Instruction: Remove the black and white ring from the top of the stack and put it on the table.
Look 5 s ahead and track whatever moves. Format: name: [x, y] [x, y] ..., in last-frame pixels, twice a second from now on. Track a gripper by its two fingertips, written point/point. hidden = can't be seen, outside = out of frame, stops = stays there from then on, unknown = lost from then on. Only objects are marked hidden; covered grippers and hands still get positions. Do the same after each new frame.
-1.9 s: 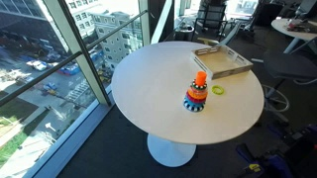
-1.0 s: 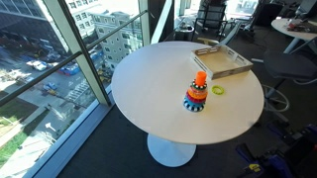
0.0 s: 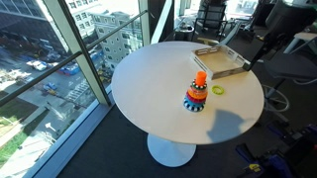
gripper: [267, 60]/[247, 69] [254, 61]/[237, 71] [253, 62]/[236, 72] [238, 67]/[222, 76] [228, 75]/[213, 82] [220, 78]/[206, 86] [213, 79]/[199, 87] [210, 78]/[196, 85] [208, 79]/[195, 86] [206, 81]/[195, 87] [204, 81]/[195, 87]

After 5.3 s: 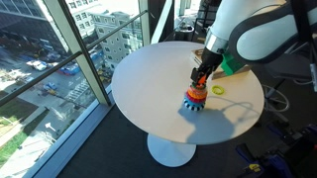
black and white ring: [200, 83] [202, 75] [209, 67] [223, 66] [234, 72] [232, 80] [227, 82] [223, 83] [221, 85] [214, 90] [213, 90]
gripper: [204, 80]/[195, 85] [205, 73]/[196, 78] [213, 65]/[202, 69] [227, 65]/[216, 68] [238, 73]/[226, 75] [237, 81]/[225, 83] [232, 82]/[221, 83] [228, 83]/[217, 85] [226, 86]/[215, 87] [227, 85]/[212, 87] [229, 86]/[213, 89]

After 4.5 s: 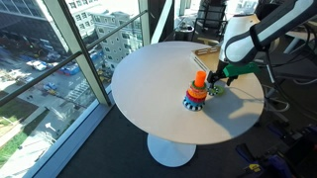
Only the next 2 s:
gripper: [227, 85]/[212, 87] [229, 86]/[213, 90] [237, 79]/[220, 83] [247, 69]/[229, 75] [259, 56]/[239, 63]

